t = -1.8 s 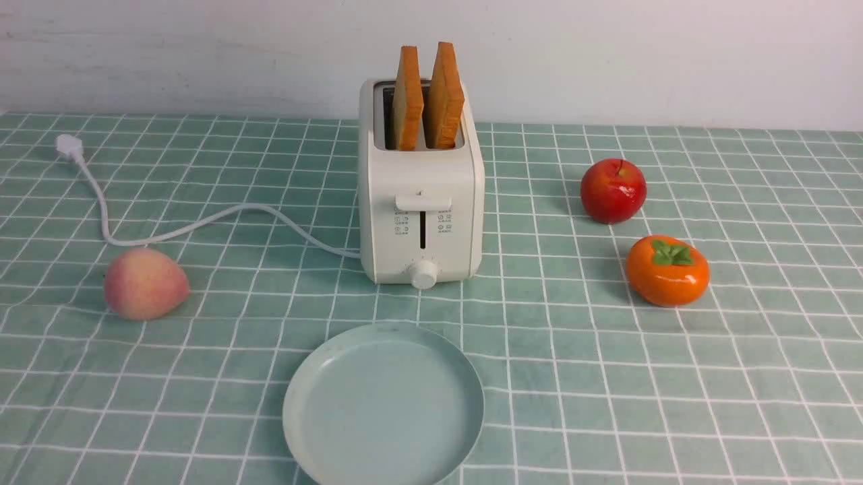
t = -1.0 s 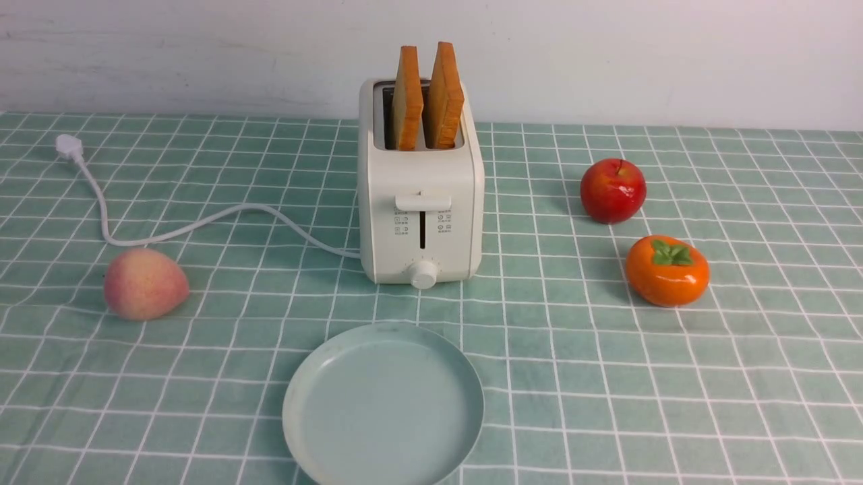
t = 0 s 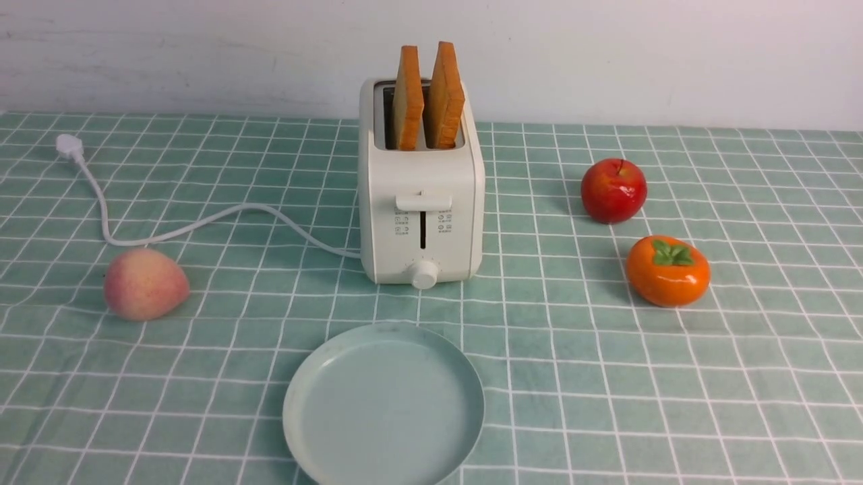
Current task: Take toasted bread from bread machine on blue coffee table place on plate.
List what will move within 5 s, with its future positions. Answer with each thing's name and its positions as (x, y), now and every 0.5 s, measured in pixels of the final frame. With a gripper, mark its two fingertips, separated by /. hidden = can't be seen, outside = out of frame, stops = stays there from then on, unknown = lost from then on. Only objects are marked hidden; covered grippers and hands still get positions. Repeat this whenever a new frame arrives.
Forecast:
toast slice: (409, 101) (409, 101) (409, 101) (409, 101) (409, 101) (382, 67) (353, 200) (405, 356) (408, 388) (389, 400) (382, 404)
robot's left gripper: outside (37, 309)/(37, 309) (228, 205)/(228, 205) (361, 74)/(363, 73) (385, 101)/(437, 88) (389, 91)/(396, 91) (268, 94)/(280, 94) (387, 351)/(396, 350) (379, 368)/(402, 366) (221, 349)/(275, 361) (132, 350)/(132, 350)
robot's right gripper: outside outside outside outside (861, 444)/(862, 444) (861, 435)/(862, 436) (860, 436)/outside (845, 437)/(850, 438) (839, 443)/(845, 444) (817, 283)/(841, 291) (574, 124)/(618, 139)

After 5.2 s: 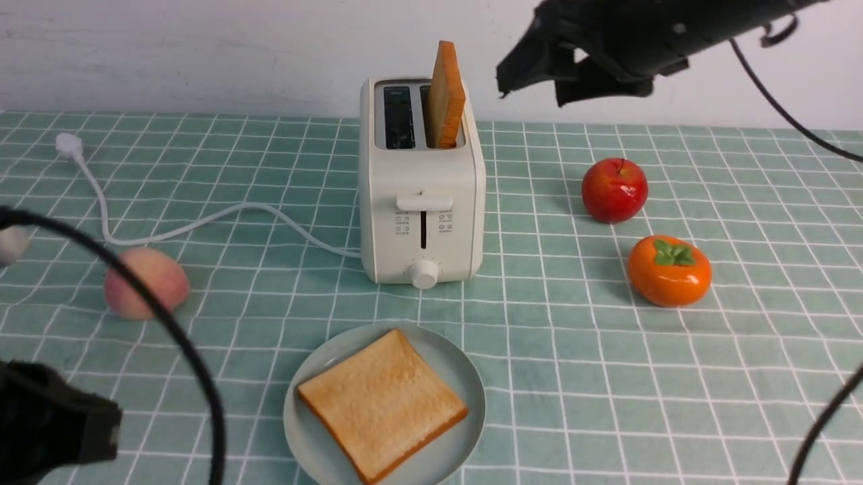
toast slice: (445, 98) (455, 79) (465, 59) (484, 86) (517, 183) (427, 307) (378, 399) (396, 408) stops
robot's left gripper: (101, 416)/(101, 416) outside outside outside (8, 419)/(8, 419) (48, 468)/(48, 468) (52, 456)/(52, 456) (55, 458)/(55, 458) (57, 431)/(57, 431) (81, 310)/(81, 310) (127, 272)/(127, 272)
robot's right gripper: (500, 78)/(552, 88) (450, 86)/(496, 93) (447, 109)/(457, 109) outside (669, 2)/(681, 6) (474, 264)/(482, 270) (407, 363)/(419, 368) (449, 343)/(484, 339) (708, 103)/(708, 103) outside outside

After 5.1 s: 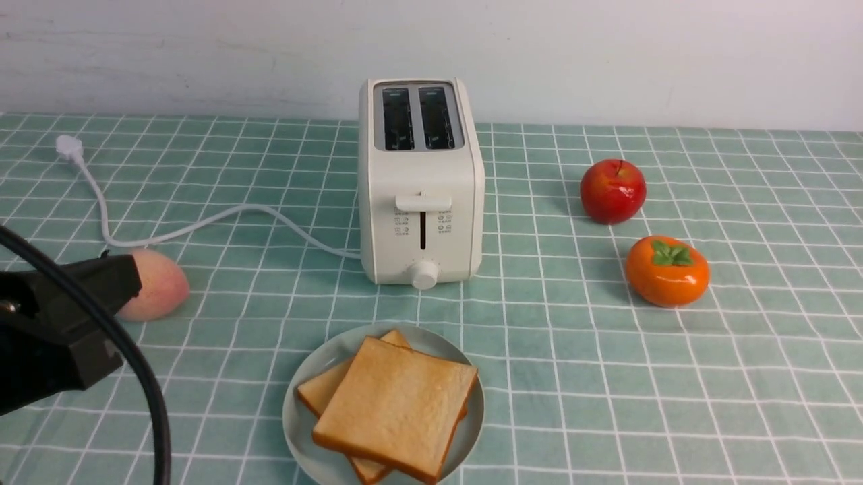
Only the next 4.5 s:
robot's left gripper: (127, 273)/(127, 273) (128, 288)/(130, 288) outside outside stops

